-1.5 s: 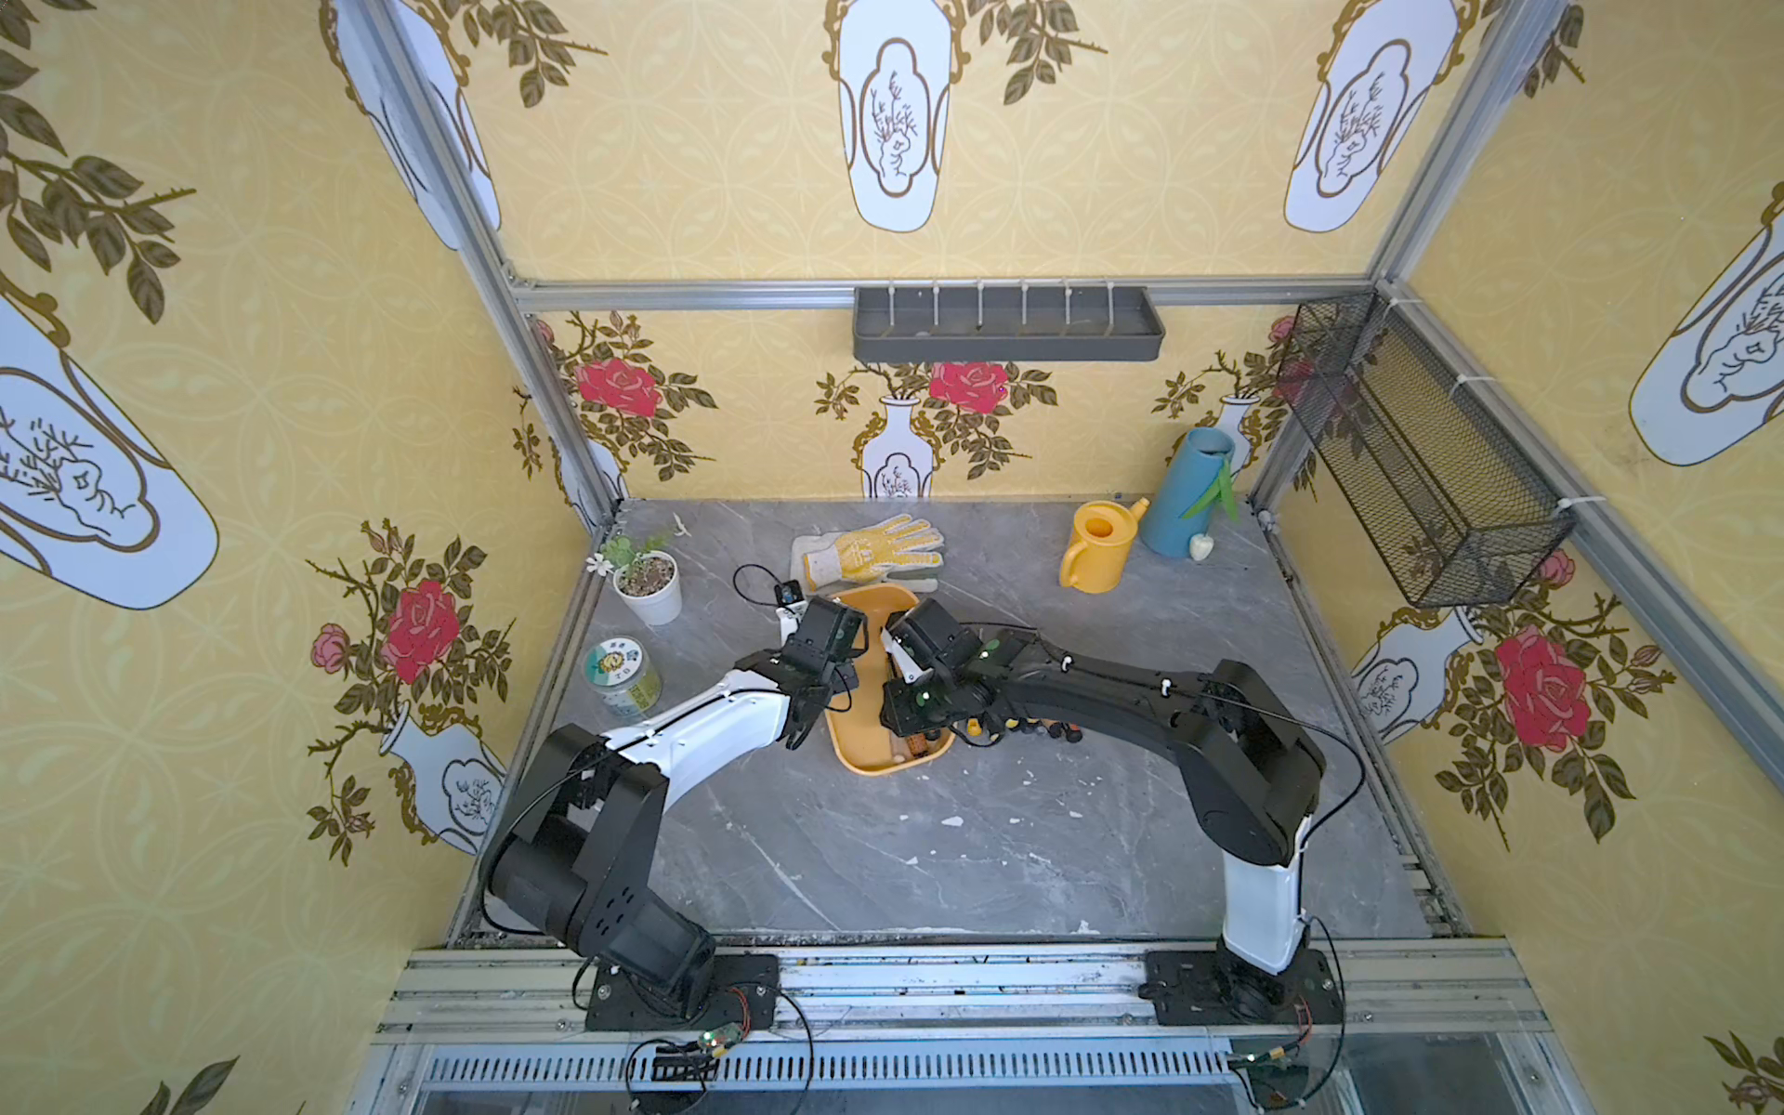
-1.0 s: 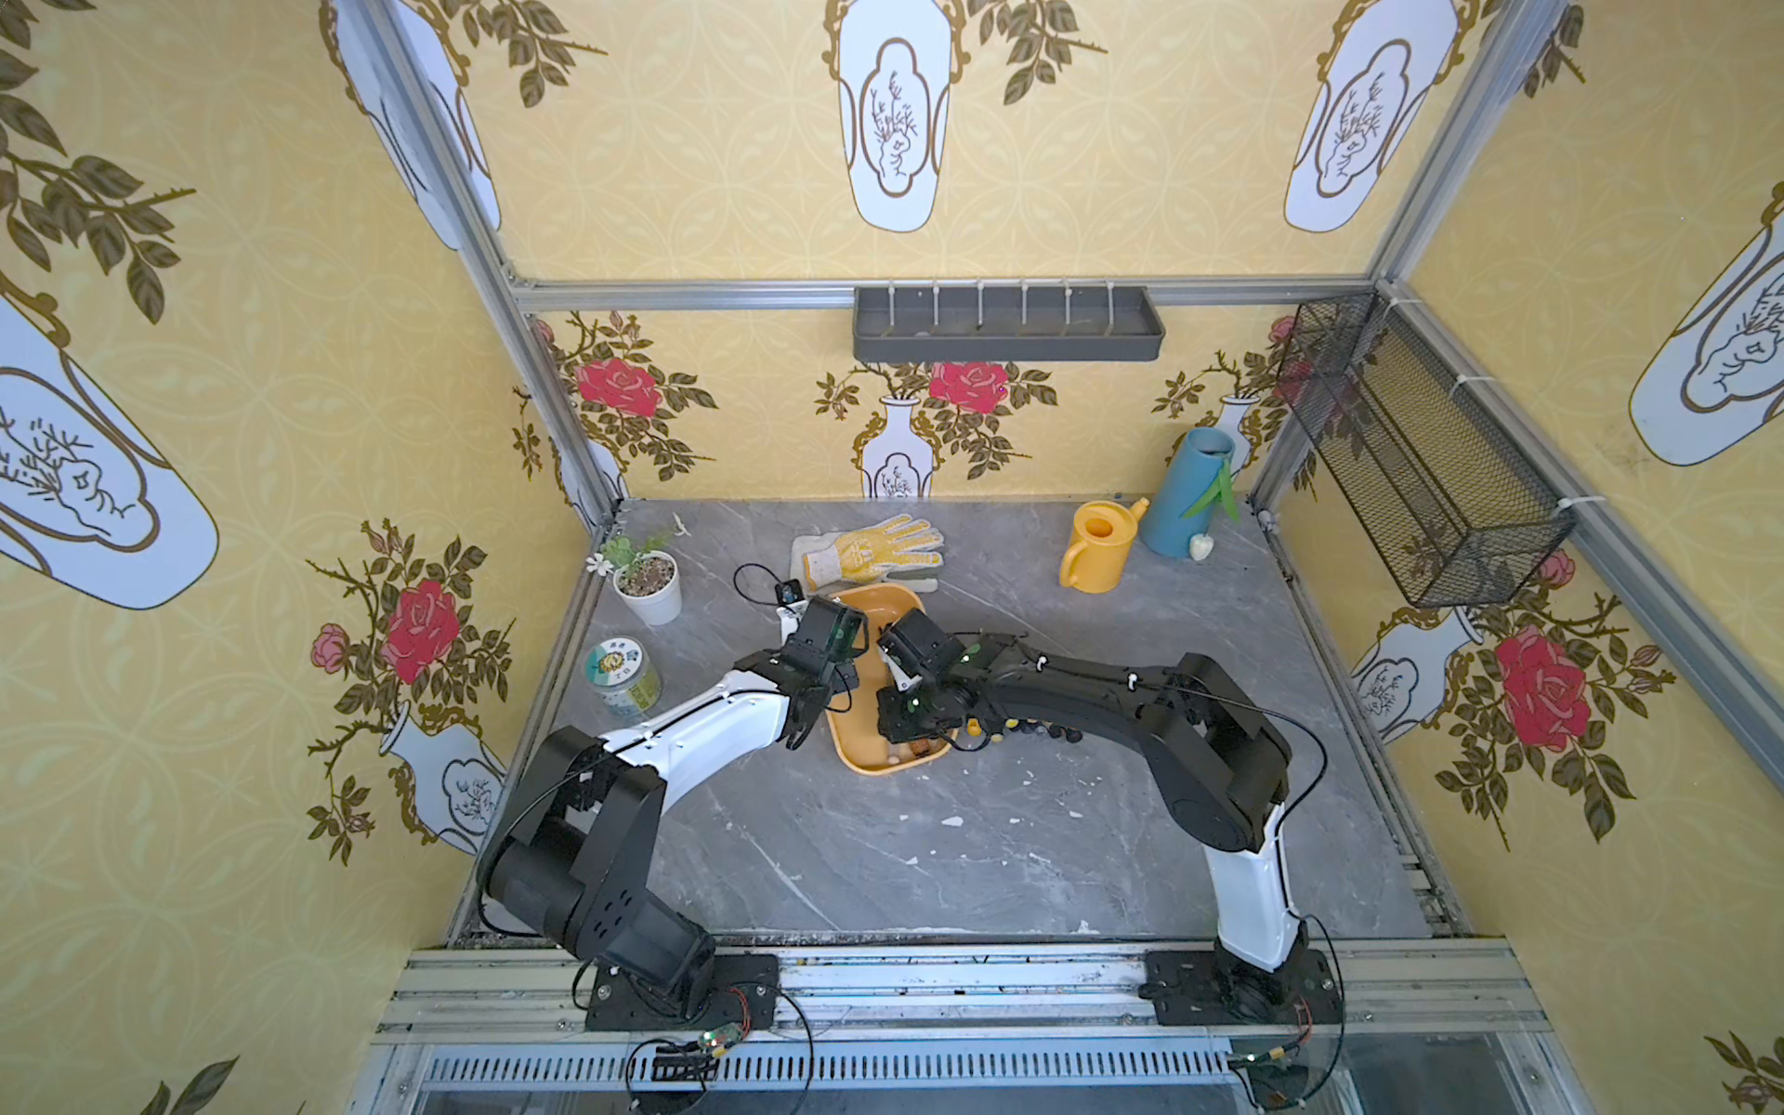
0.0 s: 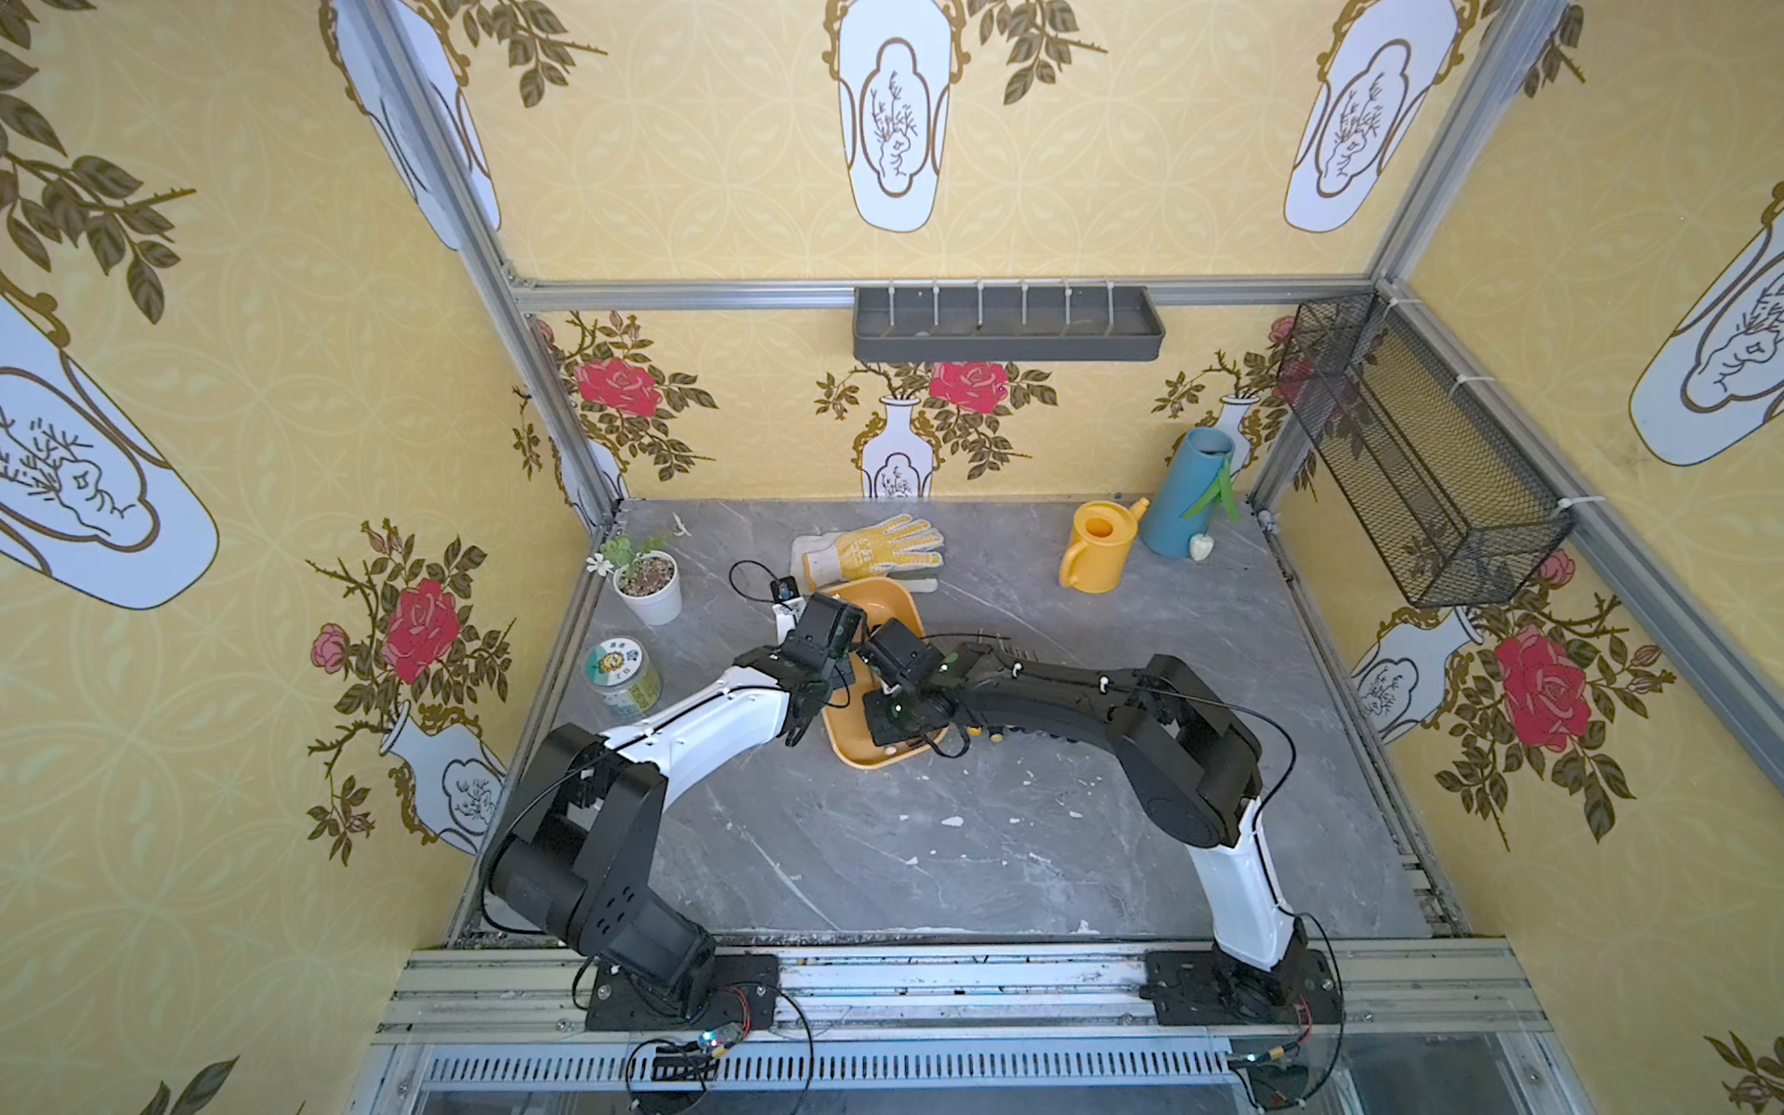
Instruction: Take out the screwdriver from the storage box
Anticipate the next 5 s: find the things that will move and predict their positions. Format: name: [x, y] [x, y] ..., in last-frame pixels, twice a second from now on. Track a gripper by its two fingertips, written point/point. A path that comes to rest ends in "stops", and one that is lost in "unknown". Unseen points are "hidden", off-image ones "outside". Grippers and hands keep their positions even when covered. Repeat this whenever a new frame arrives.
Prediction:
robot's right gripper: [881, 725]/[887, 724] [879, 726]/[889, 723] [875, 713]/[884, 709] [918, 659]/[928, 656] [963, 665]/[974, 663] [953, 691]/[964, 689] [945, 700]/[955, 699] [941, 706]/[965, 703] [939, 687]/[965, 684] [905, 690]/[930, 685] [886, 717]/[910, 712]

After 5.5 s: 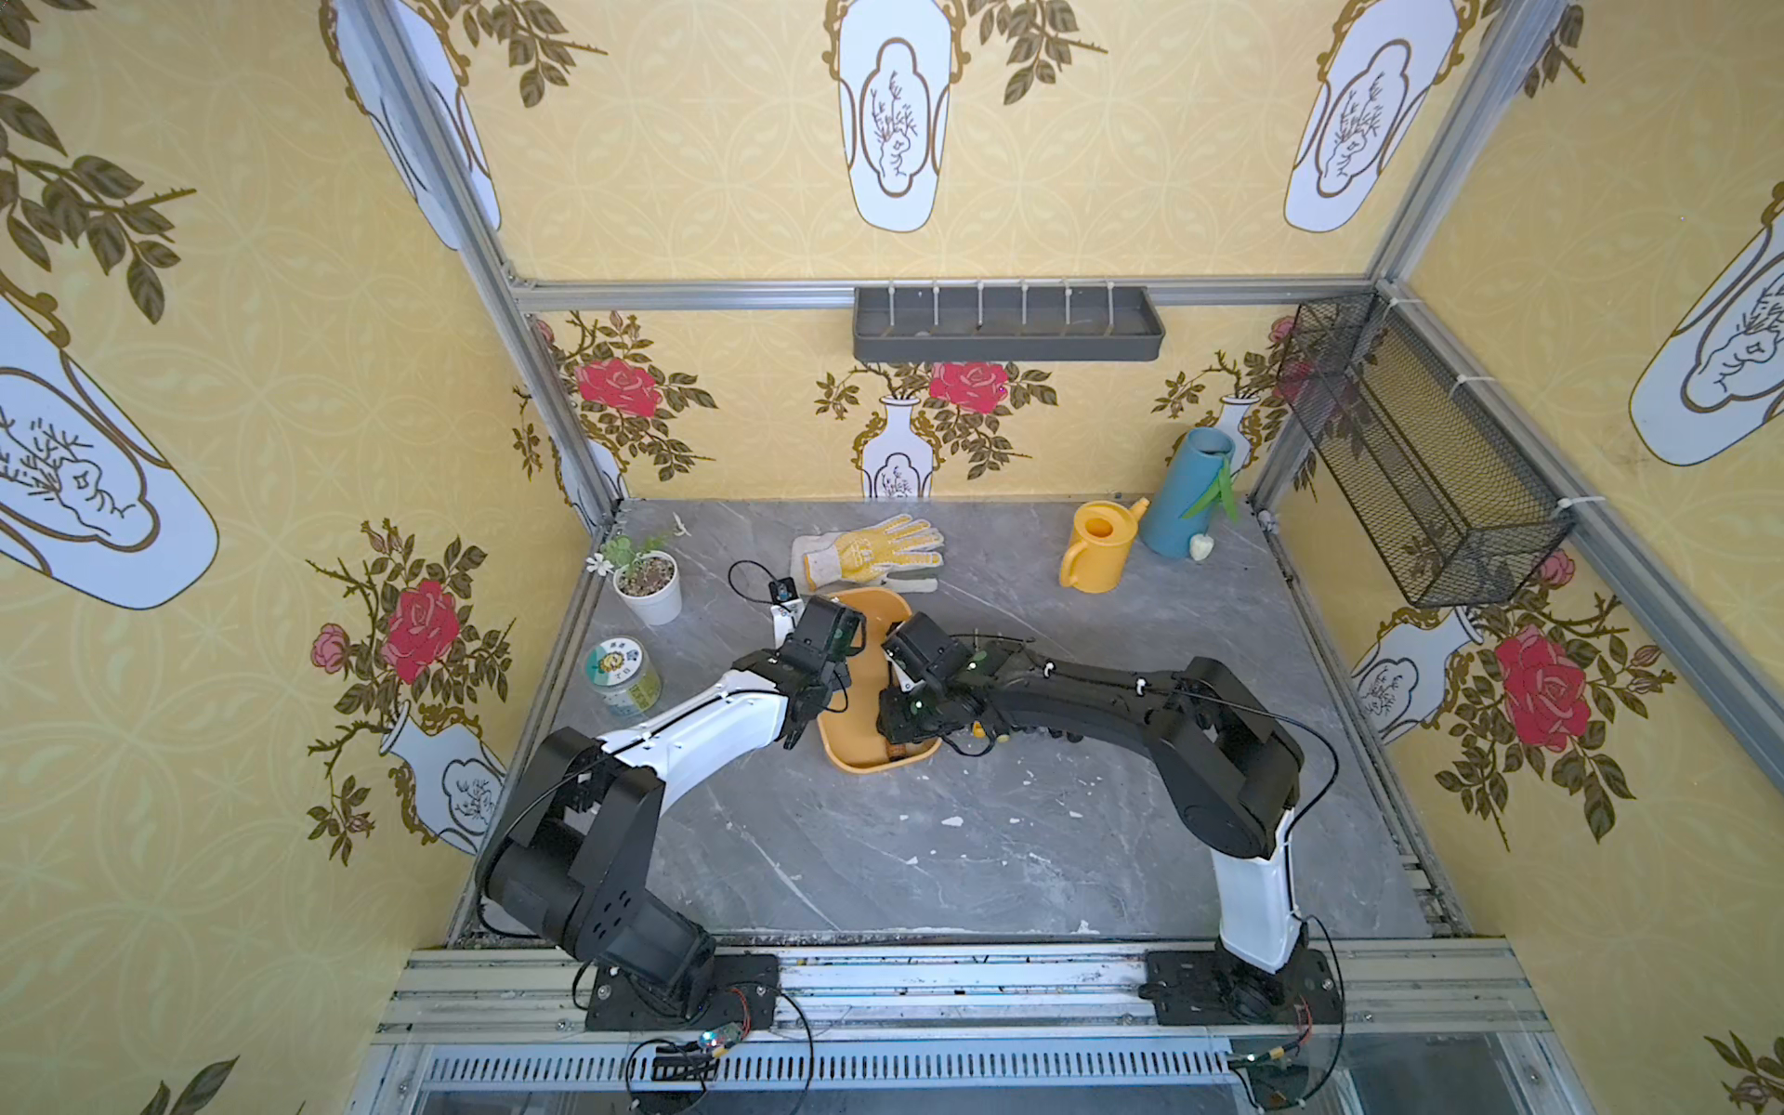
brown-handled screwdriver: [892, 697] [889, 697] [886, 694] [890, 673] [916, 640] [952, 642] [959, 664] [959, 672] stops
robot's right gripper: [879, 727]/[904, 722] [872, 731]/[896, 726] [879, 726]/[890, 724] [880, 716]/[896, 713] [904, 683]/[921, 679] [957, 664]/[974, 662] [947, 684]/[964, 681] [949, 688]/[966, 686] [949, 685]/[974, 683] [945, 670]/[979, 666] [909, 677]/[954, 667]

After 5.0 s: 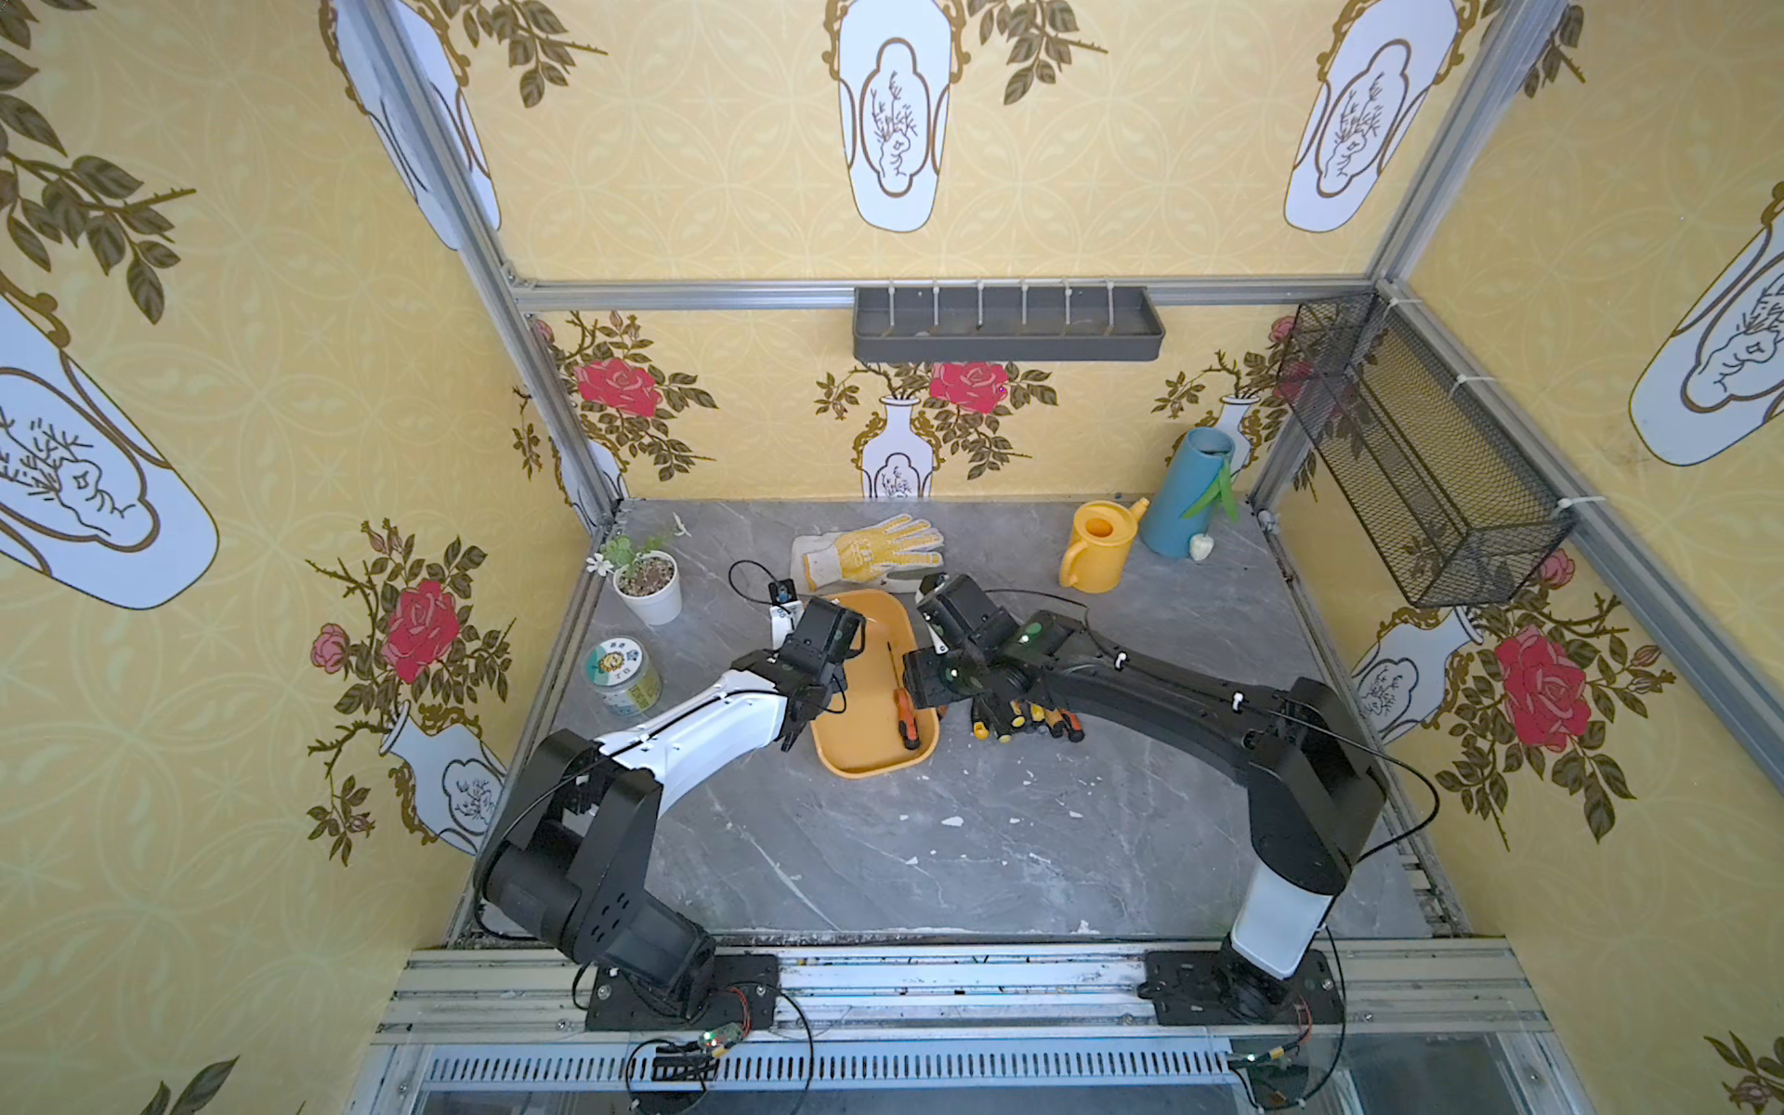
orange and black screwdriver: [900, 694] [900, 694] [900, 695] [900, 698] [899, 701] [899, 700] [914, 691] [947, 675] [965, 671] [961, 681] [959, 686]
robot's right gripper: [906, 680]/[950, 669] [881, 707]/[920, 697] [872, 717]/[910, 708] [878, 721]/[916, 716] [883, 717]/[904, 716] [892, 719]/[898, 719] [890, 700]/[901, 699] [935, 652]/[947, 651] [961, 675]/[972, 675] stops

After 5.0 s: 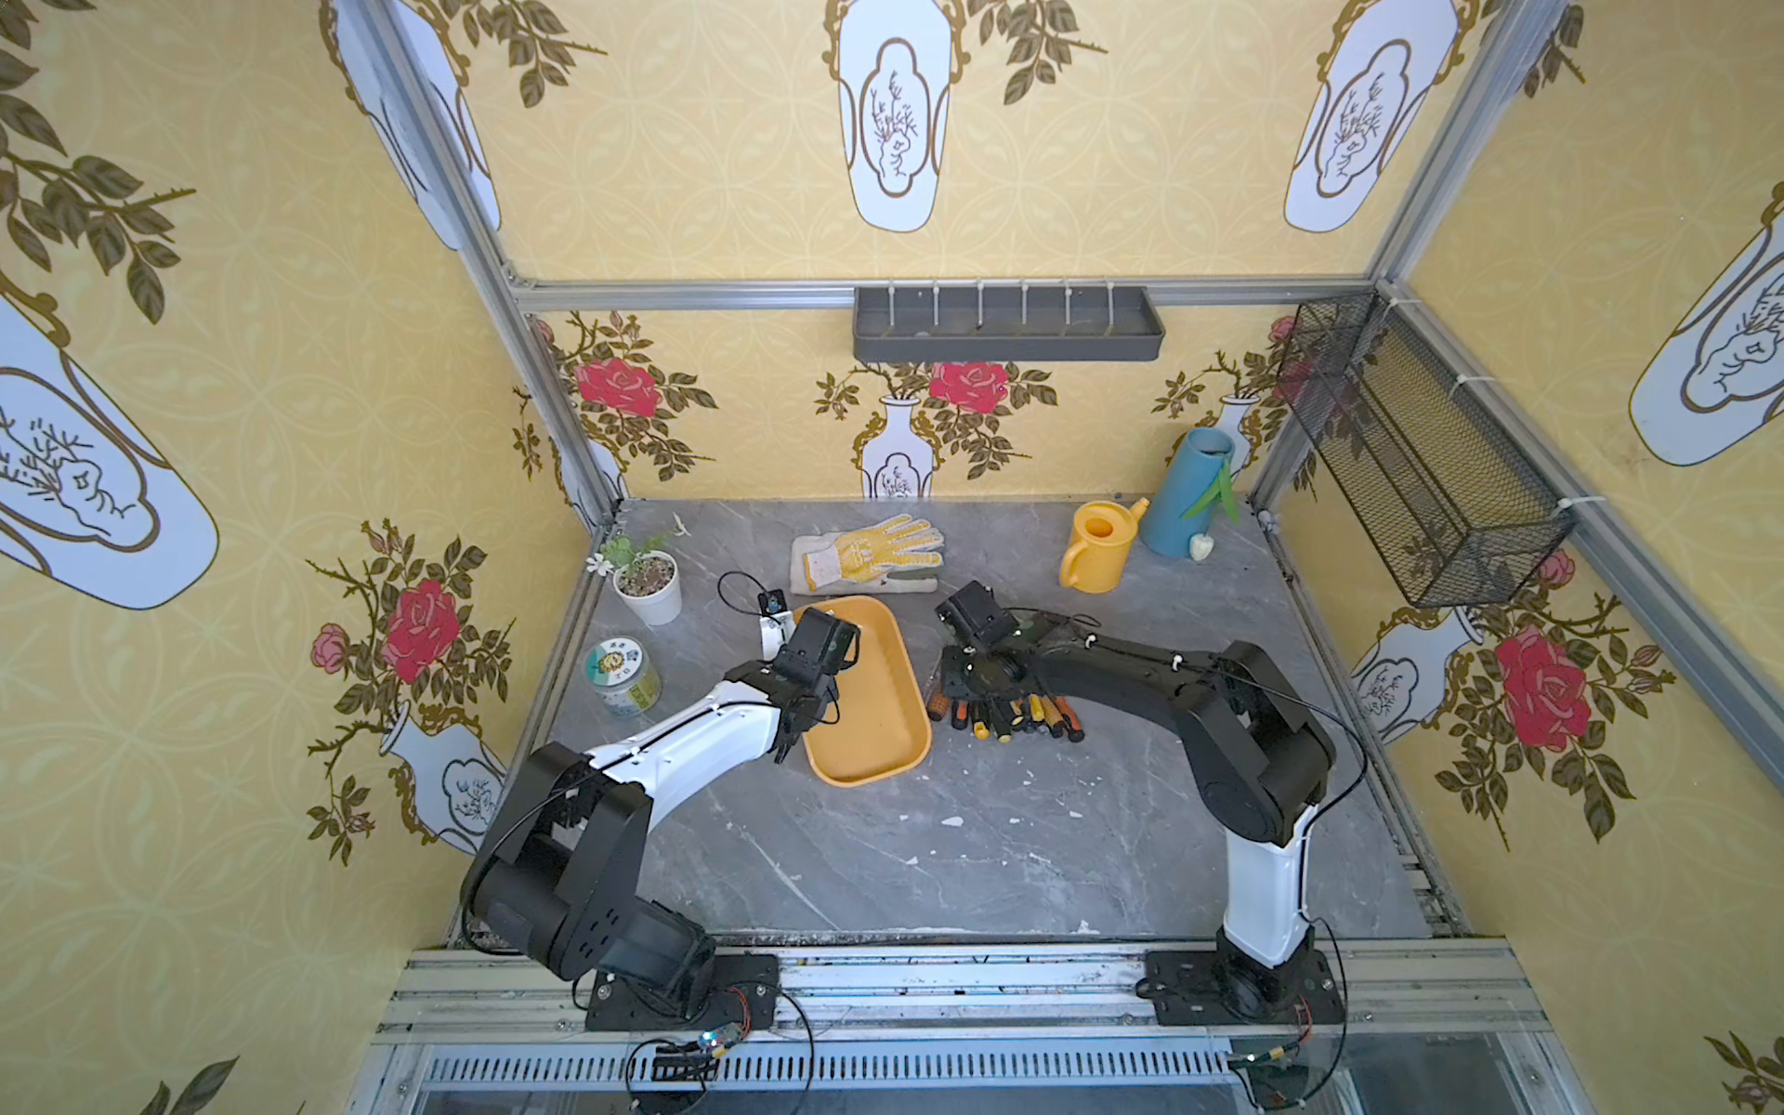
robot's left gripper: [787, 672]/[792, 671] [788, 672]/[792, 671] [793, 660]/[798, 660] [797, 660]/[801, 659] [779, 675]/[814, 671] [720, 641]/[791, 623] [687, 660]/[757, 643] [703, 666]/[772, 656] [676, 674]/[748, 661] stops
robot's right gripper: [950, 680]/[972, 682] [950, 677]/[977, 679] [961, 658]/[991, 659] [987, 659]/[1018, 660] [993, 660]/[1029, 662] [1008, 635]/[1074, 638] [1081, 633]/[1150, 636] [1101, 653]/[1170, 652] [1098, 651]/[1167, 649] [1096, 638]/[1166, 637] [1090, 629]/[1160, 627]

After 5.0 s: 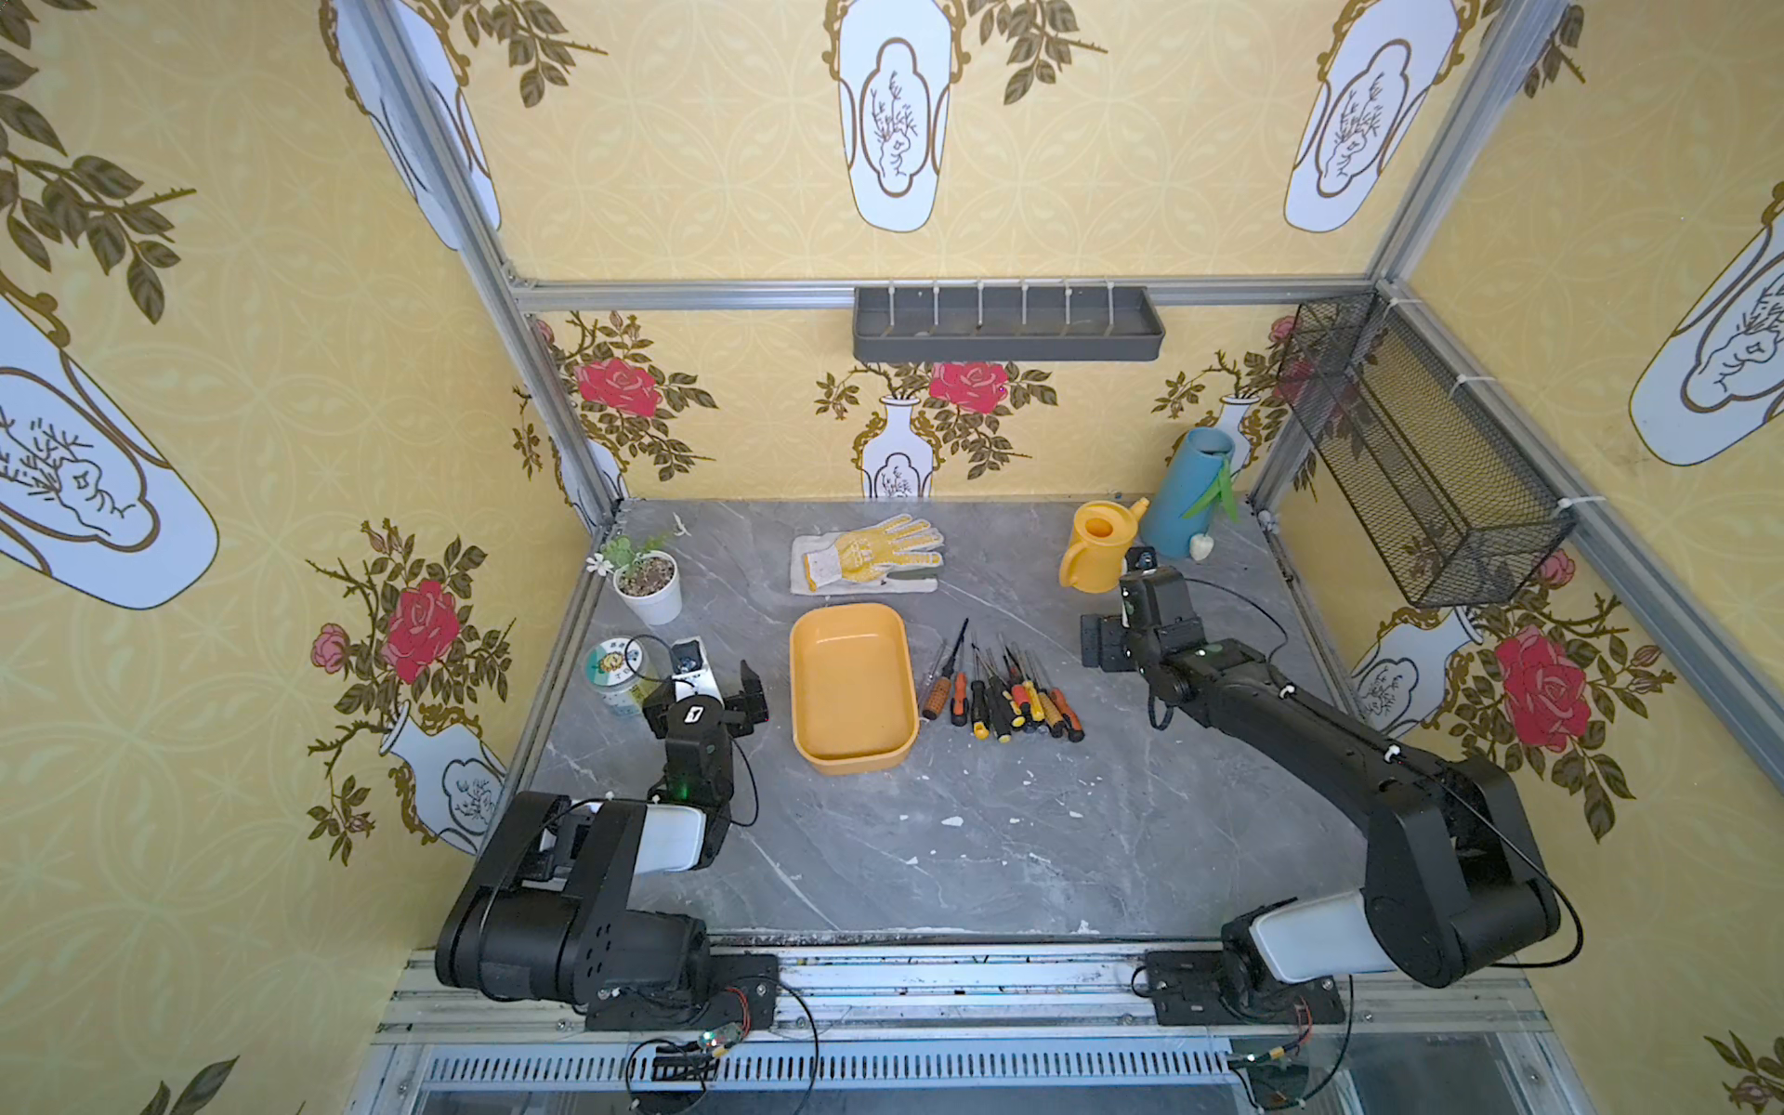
robot's right gripper: [1090, 629]/[1160, 627] [1118, 639]/[1191, 633] [1165, 665]/[1239, 671] [1134, 699]/[1202, 699] [1135, 675]/[1201, 675] [1157, 679]/[1226, 690] [1158, 679]/[1227, 690] [1158, 679]/[1227, 690] [1158, 679]/[1227, 690] [1141, 676]/[1208, 679] [1144, 675]/[1210, 680]

